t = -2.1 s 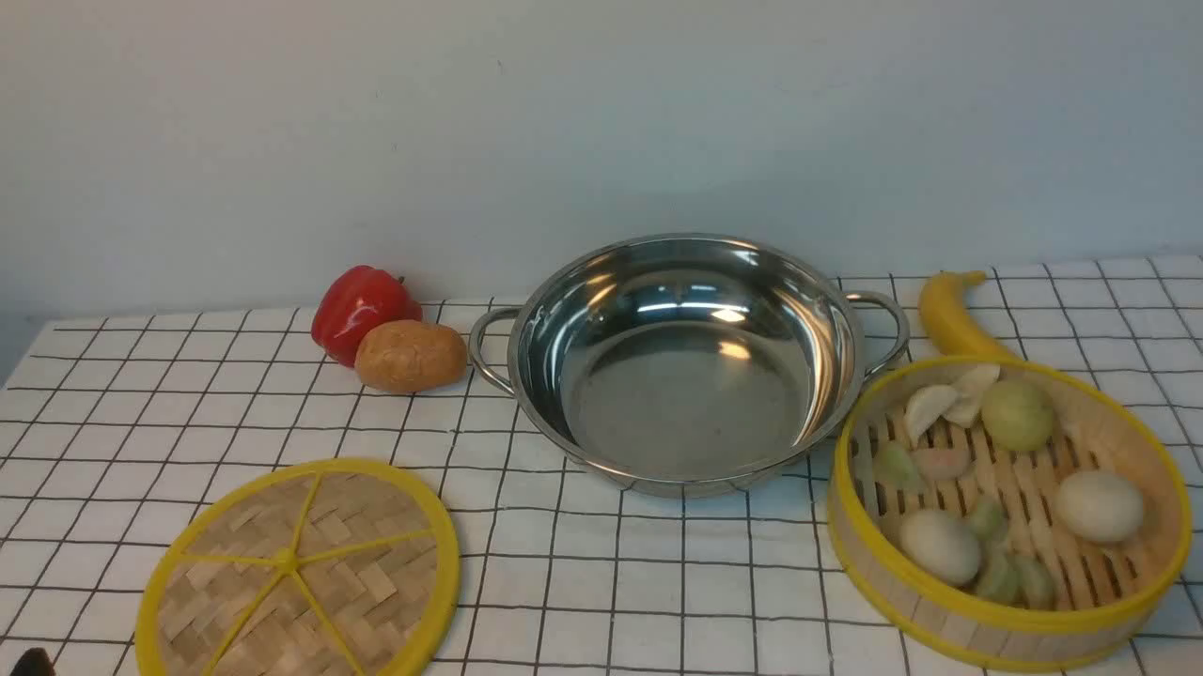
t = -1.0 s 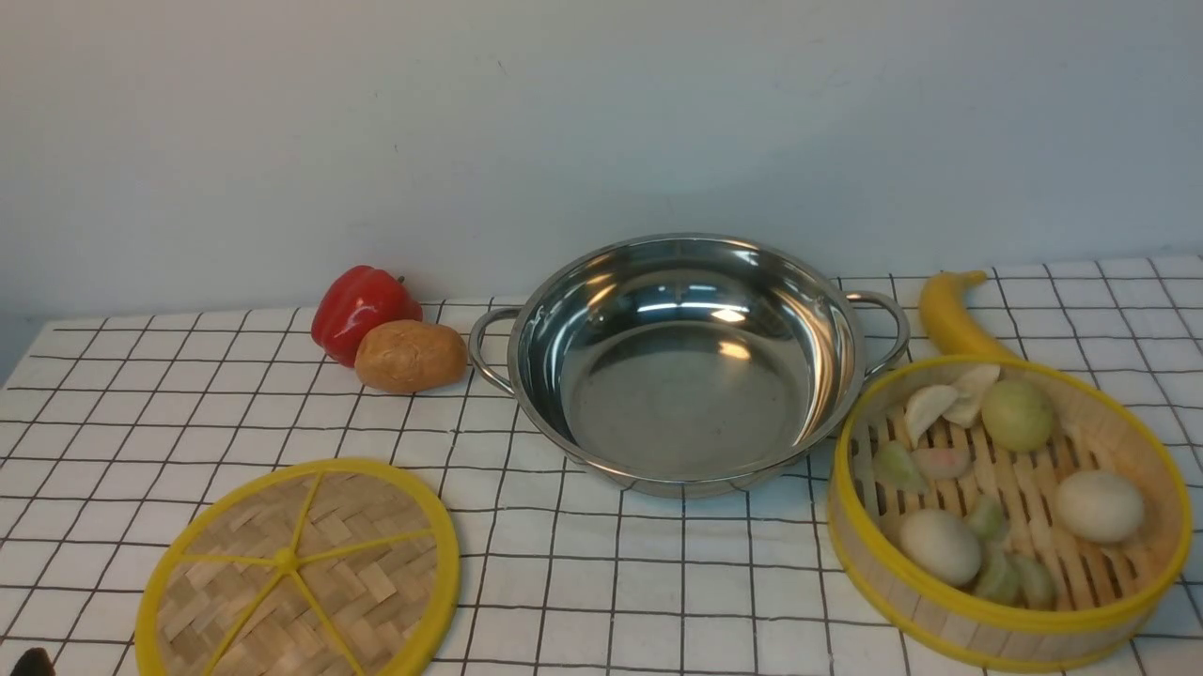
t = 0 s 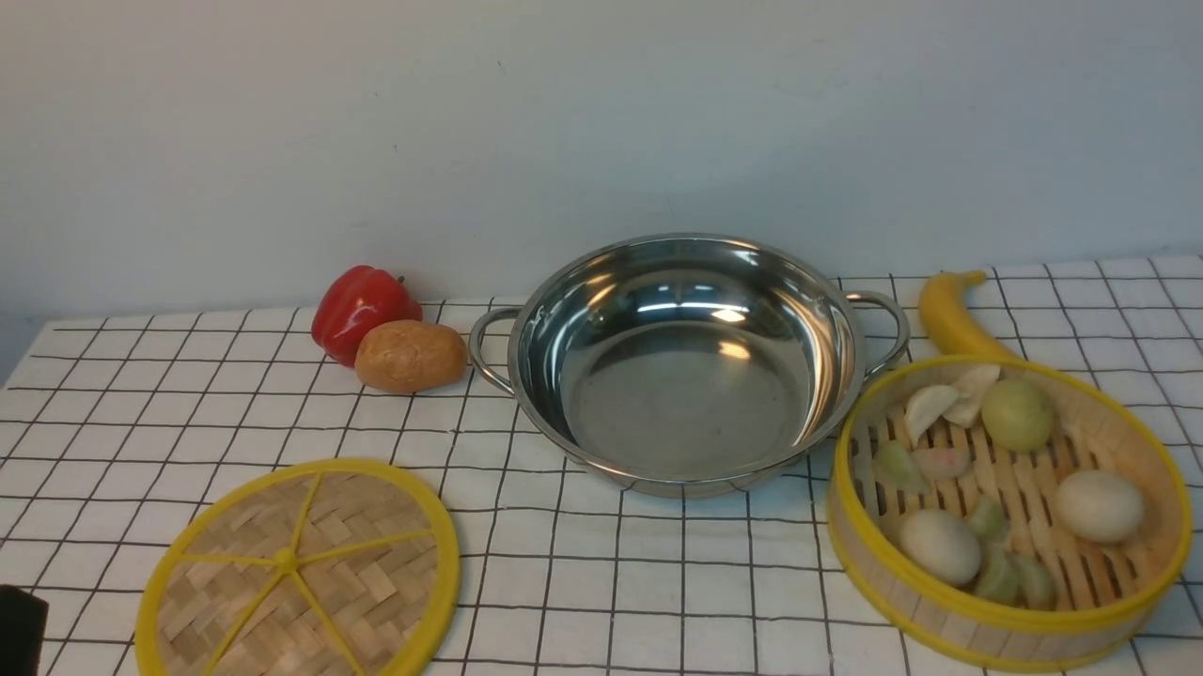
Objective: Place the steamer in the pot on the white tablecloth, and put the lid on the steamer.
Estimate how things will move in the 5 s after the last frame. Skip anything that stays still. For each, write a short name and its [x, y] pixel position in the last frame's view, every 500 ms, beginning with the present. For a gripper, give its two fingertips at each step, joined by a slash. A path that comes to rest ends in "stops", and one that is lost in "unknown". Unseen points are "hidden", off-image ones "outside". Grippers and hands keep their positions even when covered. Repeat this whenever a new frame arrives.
bamboo steamer with food: [1009, 511] [1009, 511] [1009, 511] [1009, 511] [1009, 511] [1009, 511] [1015, 517] [1030, 533] [1021, 498] [869, 343] [706, 294]
robot's left gripper: outside/[27, 609] outside outside [65, 518]/[118, 509] [229, 548]/[271, 551] stops
robot's right gripper: outside outside outside outside outside [1190, 460]/outside [1161, 499]/[1201, 507] [1178, 534]/[1189, 536] outside [977, 304]/[988, 304] [820, 255]/[829, 255]

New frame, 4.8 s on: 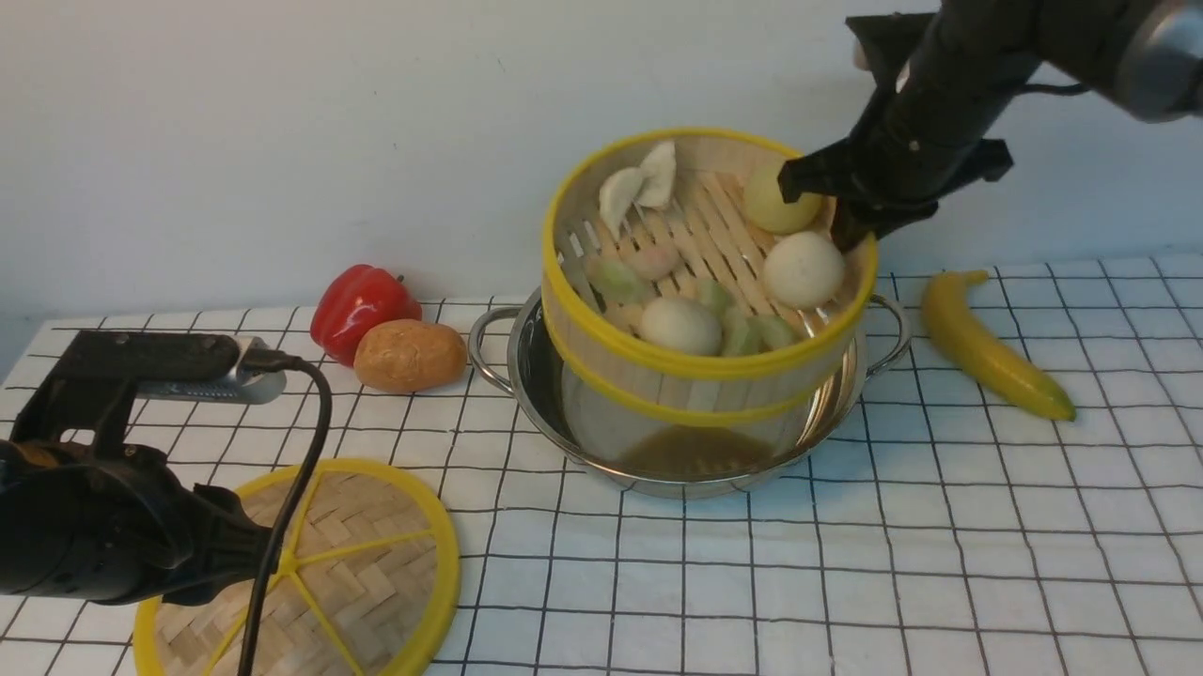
bamboo steamer with food: [709, 278] [702, 318] [695, 359] [692, 362] stops
yellow-rimmed woven bamboo lid: [297, 575] [297, 575] [297, 575] [297, 575] [297, 575] [297, 575] [297, 575] [288, 558] [280, 542] [286, 461] [521, 311]
robot's left gripper: [232, 549]/[274, 551] [234, 548]/[276, 550] [235, 548]/[277, 550] [235, 548]/[277, 550] [240, 539]/[282, 540] [269, 521]/[308, 519] [276, 523]/[314, 521] [283, 545]/[320, 544] [294, 549]/[312, 549] [258, 414]/[278, 415] [550, 229]/[568, 233]
robot's right gripper: [839, 242]/[848, 241] [815, 302]/[824, 302] [808, 337]/[816, 336] [803, 339]/[813, 338] [777, 325]/[832, 324] [825, 100]/[900, 94] outside outside outside outside outside

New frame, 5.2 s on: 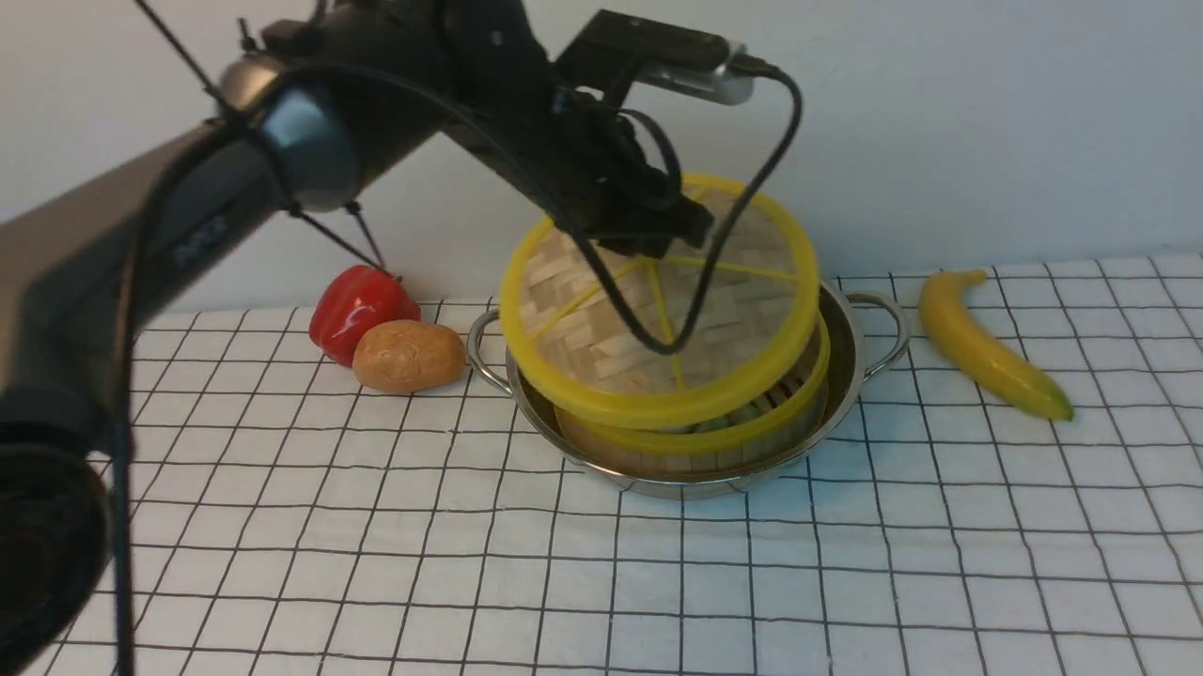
yellow-rimmed woven bamboo lid: [660, 302] [677, 332] [680, 338] [686, 346] stops
robot's left gripper: [654, 240]/[671, 245] [683, 270]/[698, 277] [688, 275]/[703, 281] [696, 277]/[711, 283] [697, 282]/[712, 288] [693, 284]/[708, 289] [691, 284]/[709, 290] [637, 217]/[703, 244] [520, 128]/[520, 128] [396, 145]/[396, 145] [163, 414]/[163, 414]

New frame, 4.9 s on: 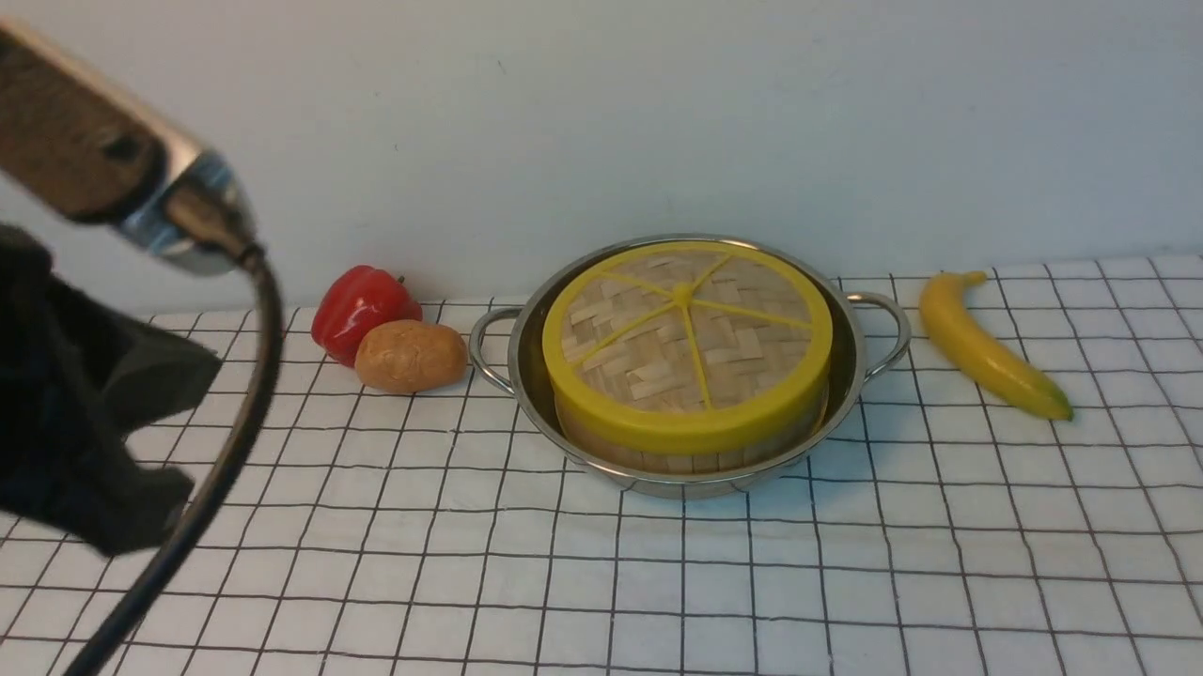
robot's left gripper: [196, 368]/[196, 368] [160, 586]/[160, 586] [189, 593]/[194, 596] [87, 572]/[99, 575] outside outside outside outside outside stops

